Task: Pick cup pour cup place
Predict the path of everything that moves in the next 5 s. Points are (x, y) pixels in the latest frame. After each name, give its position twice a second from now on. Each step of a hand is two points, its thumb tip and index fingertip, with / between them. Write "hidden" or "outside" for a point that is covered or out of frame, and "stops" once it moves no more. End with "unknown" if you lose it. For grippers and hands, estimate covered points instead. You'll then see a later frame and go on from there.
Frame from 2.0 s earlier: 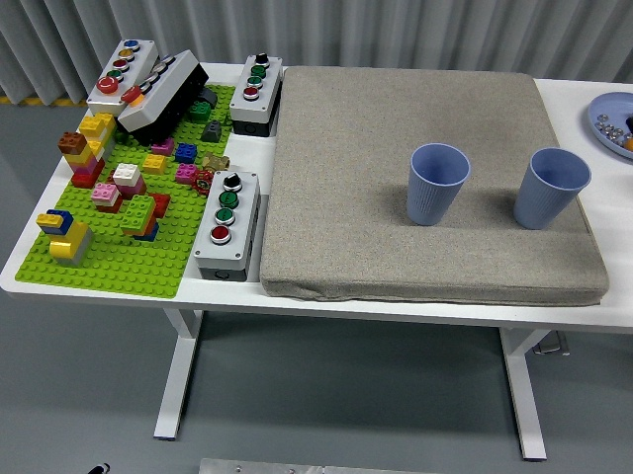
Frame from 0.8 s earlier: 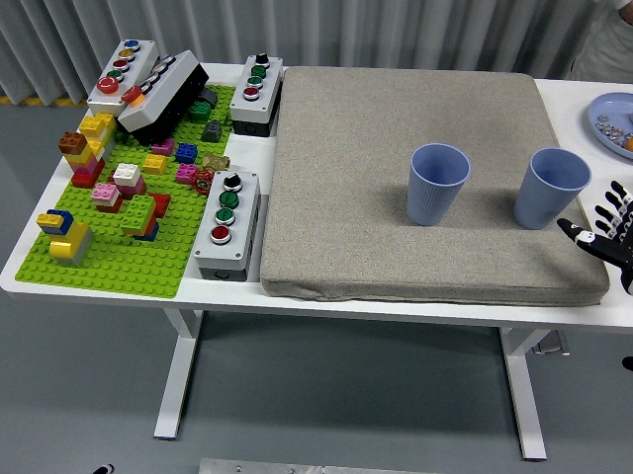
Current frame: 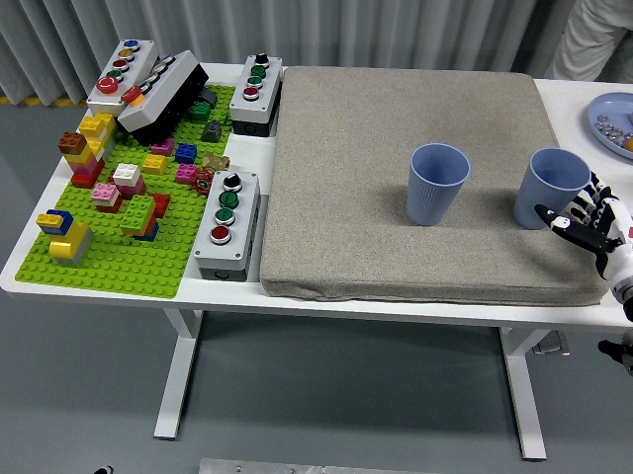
blue plastic cup: (551, 188) (551, 188) (551, 188) (551, 188) (547, 189) (542, 183) (535, 165) (517, 150) (509, 142) (504, 138) (500, 129)
right robot hand: (536, 206)/(587, 172) (532, 199)/(584, 167) (528, 195)/(576, 167) (523, 194)/(569, 169) (519, 196)/(563, 171) (515, 190)/(557, 164) (507, 180)/(547, 145) (491, 172)/(531, 125) (486, 169)/(521, 115) (484, 167)/(515, 108) (481, 160)/(507, 99)

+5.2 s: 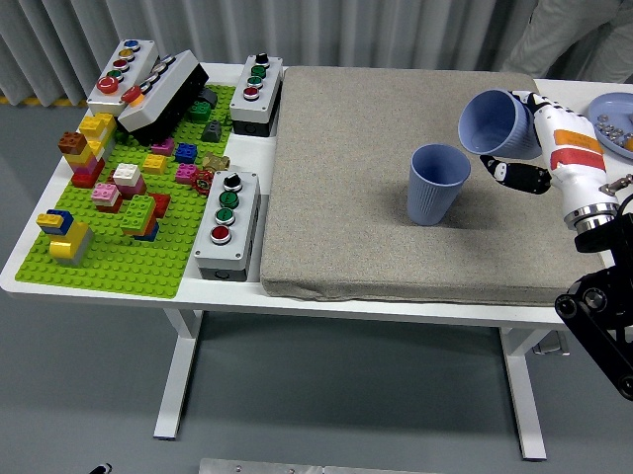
blue plastic cup: (498, 124) (498, 127) (498, 132) (494, 137) (492, 134) (490, 132) (484, 132) (482, 132) stops
right robot hand: (481, 156)/(504, 94) (481, 159)/(501, 96) (484, 166)/(500, 101) (481, 169)/(494, 105) (481, 167)/(490, 101) (480, 164)/(488, 98) (476, 163)/(480, 97) (475, 164)/(478, 98) stops

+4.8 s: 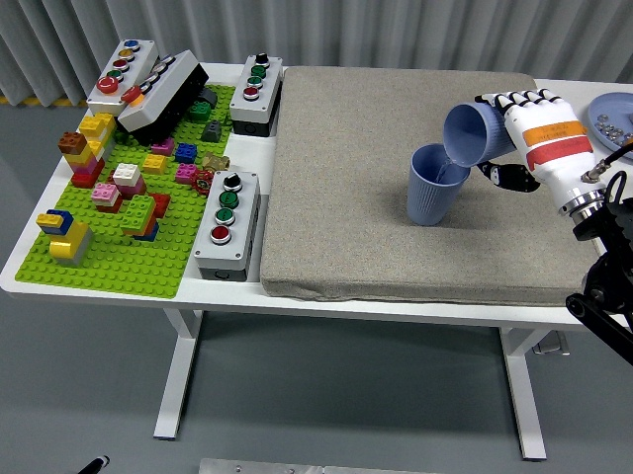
blue plastic cup: (479, 133) (477, 134) (476, 137) (481, 134) (481, 131) (485, 126) (511, 107) (562, 105) (570, 160) (563, 174) (557, 178)
right robot hand: (477, 164)/(475, 99) (477, 164)/(473, 100) (478, 166)/(471, 103) (484, 163)/(476, 99) (484, 160)/(477, 96) (484, 155)/(482, 90) (494, 139)/(517, 79) (531, 121)/(573, 84) (538, 168)/(581, 140) (532, 181)/(573, 156) (526, 185)/(567, 160)

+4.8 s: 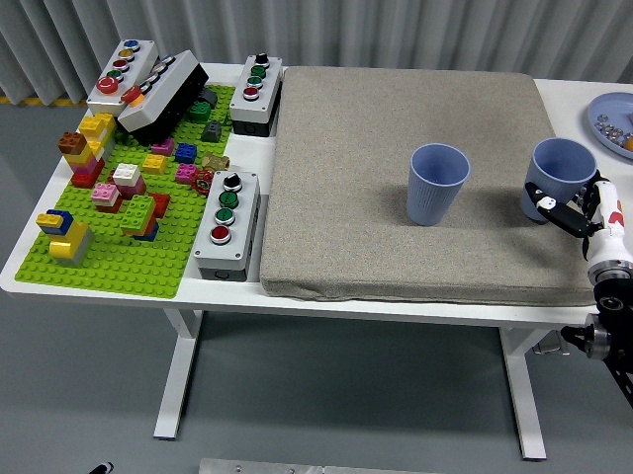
right robot hand: (526, 185)/(567, 160) (526, 186)/(567, 161) (520, 192)/(562, 166) (522, 191)/(563, 165) (522, 191)/(565, 165) (526, 194)/(570, 167) (532, 209)/(577, 178) (563, 172)/(610, 135) outside outside outside

